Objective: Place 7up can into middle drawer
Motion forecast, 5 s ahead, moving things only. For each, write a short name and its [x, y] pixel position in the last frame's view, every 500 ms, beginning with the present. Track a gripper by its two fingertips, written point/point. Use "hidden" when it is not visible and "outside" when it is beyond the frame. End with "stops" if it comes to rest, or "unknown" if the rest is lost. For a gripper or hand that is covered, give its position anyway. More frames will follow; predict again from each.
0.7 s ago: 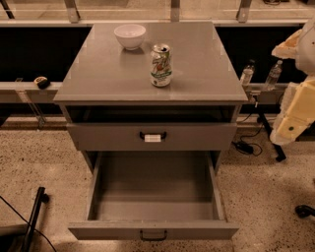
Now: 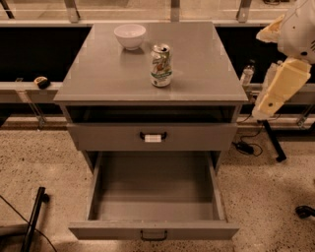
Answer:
7up can: [161, 65] [161, 65] [161, 65] [161, 65] [161, 65] [161, 65] [164, 63] [172, 61] [186, 76] [195, 99] [193, 111]
robot gripper with yellow fingers: [257, 116]/[257, 37] [228, 87]/[237, 23] [196, 74]/[211, 26] [166, 72]/[186, 37] [153, 72]/[175, 41] [147, 62]/[161, 45] [149, 56]/[159, 44] [159, 52]/[166, 41] [173, 69]/[178, 54] [180, 95]/[185, 77] [179, 108]/[184, 90]

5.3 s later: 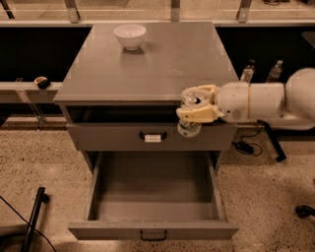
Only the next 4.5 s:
7up can: [191, 115] [190, 147] [190, 162] [185, 169] [179, 175] [174, 183] [171, 190] [169, 194] stops
robot gripper with yellow fingers: [178, 112]/[183, 94] [180, 144]/[186, 127] [181, 162]/[188, 144] [175, 171]/[180, 153] [168, 180]/[173, 162] [165, 189]/[168, 171] [162, 196]/[164, 178] [160, 199]/[162, 182] [158, 196]/[161, 180] [158, 196]/[160, 180]

